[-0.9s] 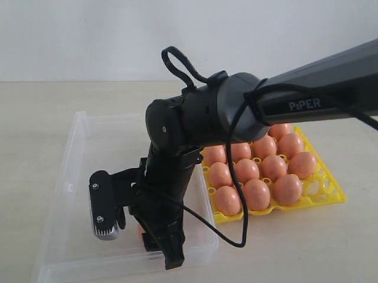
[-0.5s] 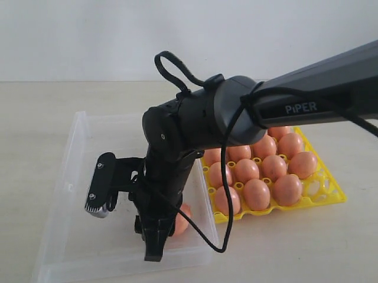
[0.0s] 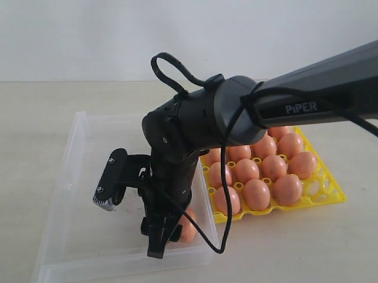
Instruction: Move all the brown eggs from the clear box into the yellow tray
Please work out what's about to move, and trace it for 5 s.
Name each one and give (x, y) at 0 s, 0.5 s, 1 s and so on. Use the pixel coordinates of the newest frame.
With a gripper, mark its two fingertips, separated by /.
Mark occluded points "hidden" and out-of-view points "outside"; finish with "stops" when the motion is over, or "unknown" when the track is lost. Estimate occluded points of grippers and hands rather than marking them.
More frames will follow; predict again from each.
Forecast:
brown egg: (185, 226) (193, 219) (193, 227) (193, 235) (184, 195) (220, 135) (250, 137) (278, 155) (307, 173) (313, 179) (314, 182)
clear plastic box: (129, 195) (129, 195) (134, 197) (138, 198) stops
robot's right gripper: (159, 240)/(166, 205) (177, 230)/(189, 196) (175, 254)/(195, 222) (178, 252)/(193, 229) (133, 208)/(149, 188) (181, 130)/(204, 119) (320, 137)/(347, 137) (308, 163)/(332, 162) (301, 170)/(324, 168) (295, 172)/(318, 169) (295, 164)/(328, 162)

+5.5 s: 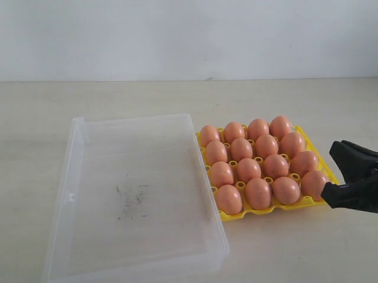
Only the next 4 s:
robot's right gripper: (335, 146)/(339, 145) (328, 133)/(328, 132) (328, 132)/(329, 132) outside outside outside stops

